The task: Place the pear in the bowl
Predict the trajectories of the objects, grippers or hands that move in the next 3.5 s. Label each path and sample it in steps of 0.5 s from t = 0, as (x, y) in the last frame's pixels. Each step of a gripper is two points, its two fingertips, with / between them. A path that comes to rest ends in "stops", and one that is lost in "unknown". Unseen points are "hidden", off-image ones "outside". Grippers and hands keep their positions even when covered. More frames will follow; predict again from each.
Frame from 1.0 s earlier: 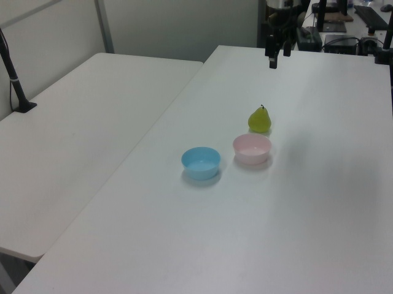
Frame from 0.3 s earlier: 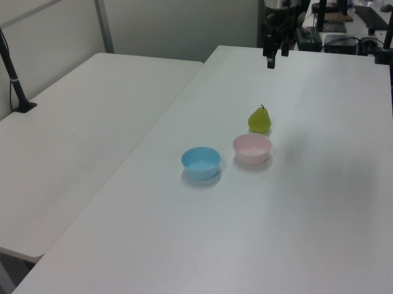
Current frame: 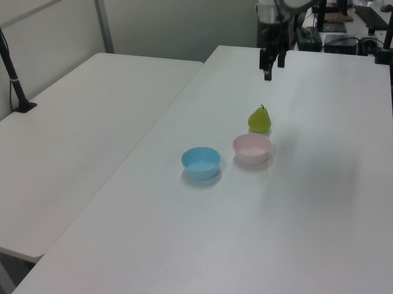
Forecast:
green pear: (260, 121) (260, 121) (260, 121) (260, 116) (254, 94) (248, 123) (249, 138) (251, 146)
gripper: (282, 65)/(270, 77) (274, 96)/(264, 110) (267, 114)/(259, 128) (266, 112)/(261, 123) (261, 92)/(254, 101) (253, 119)/(249, 130) (257, 132)/(252, 148) (254, 106)/(246, 123)

